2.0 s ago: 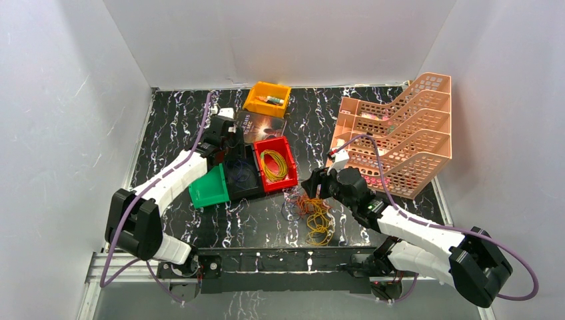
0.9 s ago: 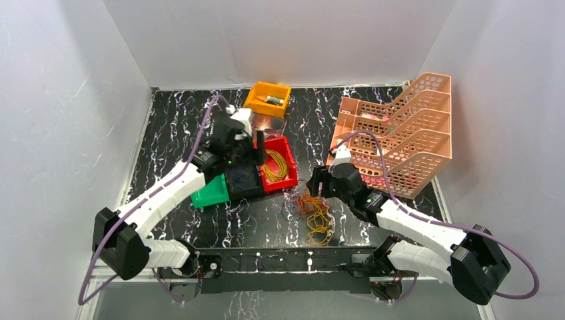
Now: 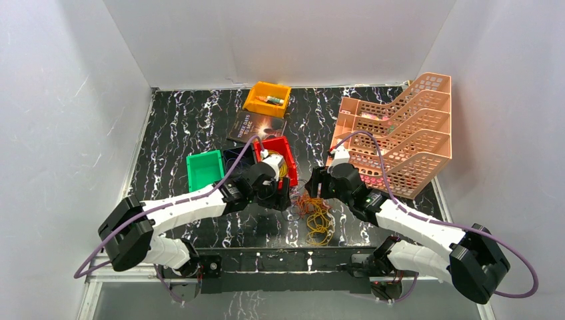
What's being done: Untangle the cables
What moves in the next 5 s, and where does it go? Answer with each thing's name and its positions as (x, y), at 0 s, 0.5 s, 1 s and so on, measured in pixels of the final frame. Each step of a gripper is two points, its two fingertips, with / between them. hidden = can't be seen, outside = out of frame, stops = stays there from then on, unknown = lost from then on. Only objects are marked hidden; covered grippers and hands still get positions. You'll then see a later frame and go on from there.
purple cable: (294, 206) (294, 206) (295, 205) (295, 204) (295, 203) (294, 201) (296, 198) (297, 194) (298, 186) (291, 166) (281, 149)
robot's left gripper: (276, 199)/(290, 203) (282, 205)/(292, 208) (283, 206)/(288, 208) (283, 202)/(286, 204) (285, 200)/(285, 200) (287, 186)/(287, 186) (290, 173)/(290, 173) (293, 168)/(293, 168) (294, 154)/(294, 154) (274, 121)/(274, 121) (257, 99)/(257, 99)
robot's right gripper: (306, 185)/(323, 182) (306, 186)/(323, 183) (305, 186)/(322, 184) (305, 187)/(322, 185) (305, 187)/(322, 185) (302, 179)/(318, 176) (297, 176)/(312, 172) (288, 178)/(302, 174) (288, 180)/(301, 177) (294, 188)/(306, 187) (301, 197)/(313, 197)

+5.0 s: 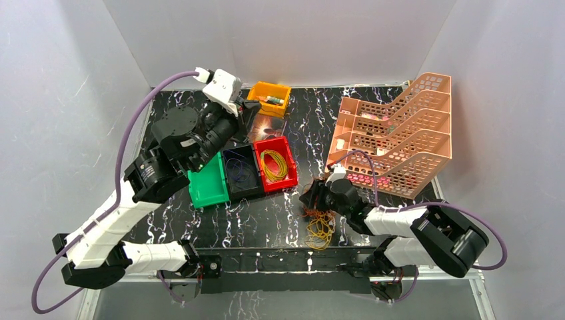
purple cable: (281, 148) (270, 123) (270, 94) (259, 86) (257, 83) (250, 87) (247, 87) (252, 86) (220, 89) (215, 97) (231, 94)
robot's left gripper: (260, 102)/(260, 102) (240, 62)/(240, 62) (232, 24)/(232, 24) outside outside outside outside outside outside outside outside
robot's right gripper: (301, 197)/(312, 197) (301, 197)/(313, 197) (301, 198)/(313, 197) (301, 198)/(313, 197) (301, 198)/(313, 197) (302, 198)/(313, 197) (301, 198)/(314, 197) (317, 194)/(318, 194) (323, 197)/(329, 197) (314, 190)/(328, 186) (311, 175)/(325, 168)

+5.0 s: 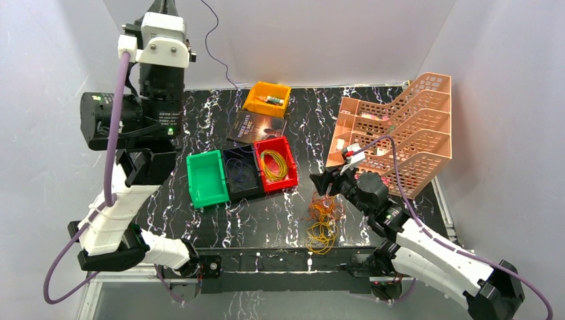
purple cable: (232, 94) (230, 127) (234, 149) (234, 155) (235, 162) (236, 165) (238, 168) stops
robot's left gripper: outside (210, 26)/(210, 26) (217, 47)/(217, 47) (205, 71)/(205, 71) (208, 92)/(208, 92) (226, 121)/(226, 121) (231, 144)/(231, 144) (235, 161)/(235, 161) (241, 172)/(241, 172) (236, 165)/(244, 167) (226, 154)/(241, 156)

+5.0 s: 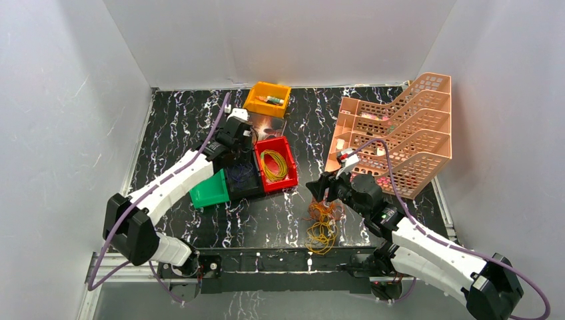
robot's left gripper: (228, 153)/(242, 155) (224, 160)/(238, 162) (225, 167)/(238, 168) (227, 175)/(236, 176) (230, 177)/(233, 177) (232, 174)/(232, 174) (233, 169)/(233, 169) (228, 158)/(235, 159) (226, 148)/(237, 149) (262, 163)/(273, 165) (287, 182)/(297, 185)
robot's right gripper: (307, 183)/(321, 177) (307, 184)/(320, 178) (306, 184)/(320, 178) (306, 185)/(320, 179) (306, 185)/(320, 179) (306, 185)/(320, 179) (306, 185)/(320, 179) (307, 184)/(321, 178) (315, 179)/(332, 177) (322, 185)/(339, 187) (325, 196)/(340, 199)

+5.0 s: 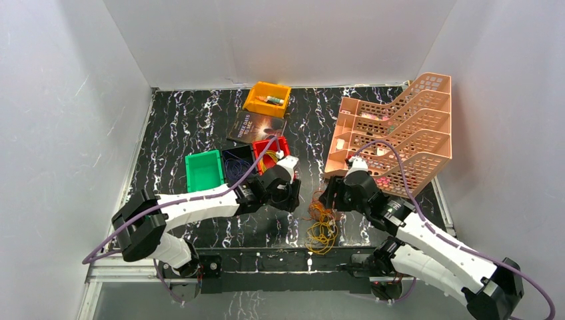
orange cable: (325, 207) (325, 207) (325, 207) (325, 207) (325, 207) (325, 207) (325, 206) (326, 205) (326, 202) (324, 187) (322, 180)
robot's left gripper: (289, 198)/(298, 202) (290, 188)/(300, 192) (304, 192)/(314, 196) (318, 195)/(328, 199) (322, 200)/(327, 202) (318, 196)/(327, 200) (320, 199)/(328, 202) (324, 203)/(324, 203) (322, 193)/(322, 193) (319, 178)/(319, 178) (317, 174)/(317, 174)
robot's right gripper: (320, 198)/(335, 198) (318, 192)/(329, 194) (337, 188)/(353, 192) (340, 191)/(356, 195) (338, 193)/(354, 197) (336, 192)/(351, 196) (334, 191)/(350, 195) (334, 191)/(350, 195) (334, 190)/(350, 193) (329, 178)/(345, 177) (317, 177)/(332, 175)

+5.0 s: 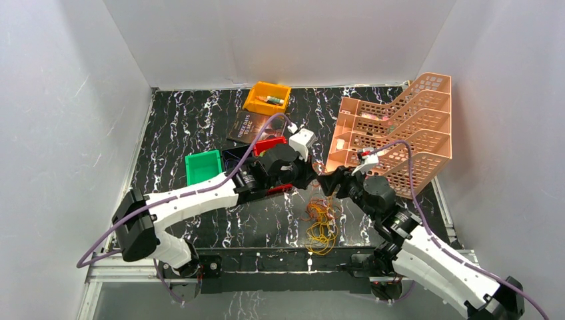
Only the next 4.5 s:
orange cable: (321, 179) (313, 157) (301, 147) (284, 144) (239, 146) (209, 163) (210, 175) (209, 177) (206, 181) (206, 182)
robot's left gripper: (317, 174)/(317, 174) (310, 157)/(310, 157) (292, 146)/(292, 146) (282, 143)/(282, 143) (221, 135)/(221, 135) (198, 159)/(198, 159) (208, 166)/(208, 166) (204, 168)/(206, 168) (197, 162)/(209, 161) (239, 153)/(250, 154)
robot's right gripper: (318, 176)/(333, 174) (317, 181)/(328, 182) (314, 183)/(328, 183) (309, 179)/(323, 175) (308, 182)/(322, 177) (308, 183)/(322, 178) (308, 183)/(322, 178) (308, 183)/(323, 178) (313, 180)/(329, 177) (330, 183)/(347, 186)

